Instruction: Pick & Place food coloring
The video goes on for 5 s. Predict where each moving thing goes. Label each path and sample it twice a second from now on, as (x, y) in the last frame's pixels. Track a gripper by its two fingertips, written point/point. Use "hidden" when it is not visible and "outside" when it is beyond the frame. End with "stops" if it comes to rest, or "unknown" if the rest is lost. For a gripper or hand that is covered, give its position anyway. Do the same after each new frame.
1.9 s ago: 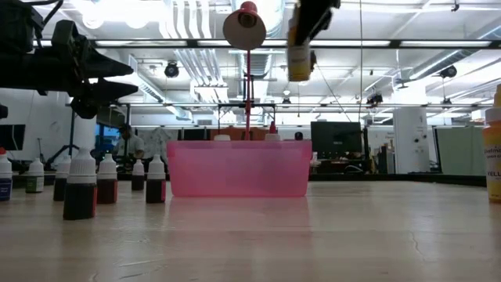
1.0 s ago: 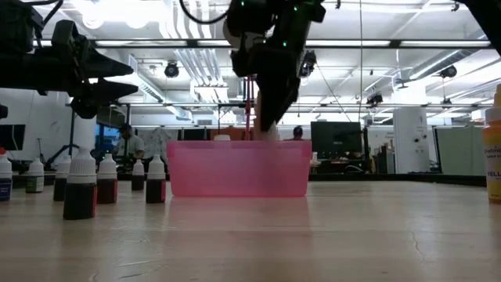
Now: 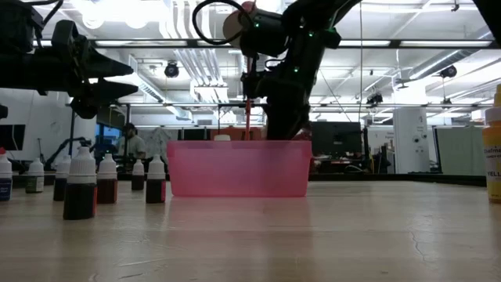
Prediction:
yellow food coloring bottle: (497, 146) (497, 146) (497, 146) (497, 146) (497, 146) (497, 146) (497, 146) (497, 146) (497, 146) (494, 134) (443, 81)
robot's right gripper: (271, 155)/(274, 156) (275, 131)/(279, 134) (301, 67)/(300, 79) (401, 18)/(363, 39) (493, 42)/(423, 62) outside/(457, 89) outside/(465, 118) outside/(465, 141) outside/(471, 146) outside/(492, 144) (454, 73)/(430, 80)

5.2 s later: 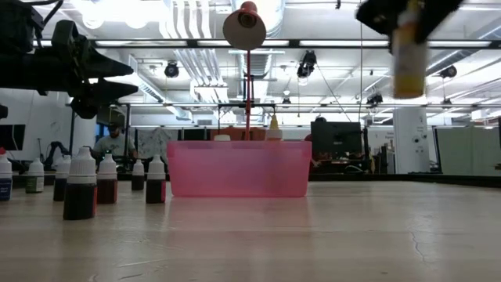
yellow food coloring bottle: (410, 49) (304, 44) (266, 75) (275, 107) (276, 121) (273, 129) (274, 140) (274, 148) (273, 151) stops
robot's right gripper: (414, 45)/(395, 53) (306, 40)/(297, 46) (269, 76)/(260, 78) (281, 107)/(268, 107) (283, 122)/(268, 122) (281, 128)/(266, 127) (278, 140)/(262, 139) (286, 147)/(268, 146) (288, 148)/(264, 147) (285, 119)/(263, 118) (298, 66)/(282, 70)

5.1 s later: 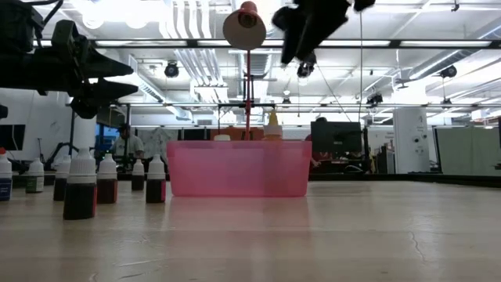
robot's right gripper: (300, 59)/(286, 64) outside/(355, 16) outside outside outside outside outside outside outside outside (386, 37)/(376, 47)

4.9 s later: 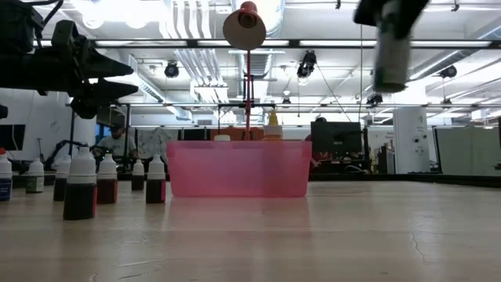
green food coloring bottle: (392, 41) (336, 45) (298, 52) (286, 69) (283, 89) (281, 110) (280, 116) (278, 131) (276, 138) (273, 146) (275, 150)
robot's right gripper: (398, 40)/(388, 51) (335, 43)/(329, 51) (299, 55)/(292, 62) (292, 74)/(279, 78) (292, 100)/(276, 101) (296, 113)/(279, 114) (296, 118)/(279, 119) (290, 134)/(273, 134) (295, 149)/(277, 149) (289, 151)/(271, 151) (293, 151)/(268, 151)

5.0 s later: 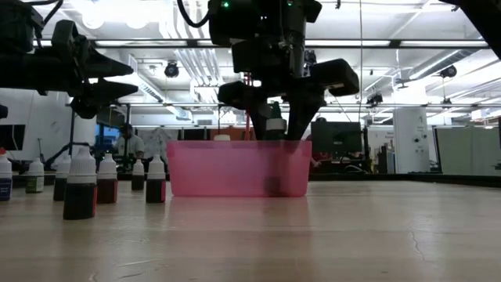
robot's right gripper: (293, 151)/(268, 151) (291, 143)/(267, 144) (286, 119)/(262, 121) (273, 60)/(251, 65) (257, 7)/(246, 20) outside outside (308, 17)/(308, 17) (344, 22)/(344, 22) (369, 39)/(369, 39) (385, 43)/(385, 43)

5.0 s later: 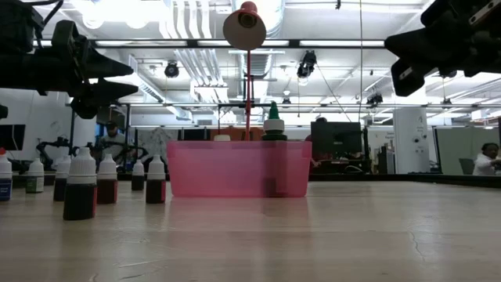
robot's left gripper: (135, 92)/(134, 79) (135, 92)/(134, 79) (135, 92)/(134, 79) (135, 92)/(134, 79) (135, 92)/(134, 79) (135, 92)/(134, 79) (135, 92)/(134, 79) (136, 92)/(135, 78) (147, 66)/(148, 50) (161, 51)/(172, 34) (159, 87)/(169, 80)
robot's right gripper: (385, 43)/(385, 43) (389, 50)/(389, 50) (388, 74)/(388, 74) (387, 78)/(387, 78) stops

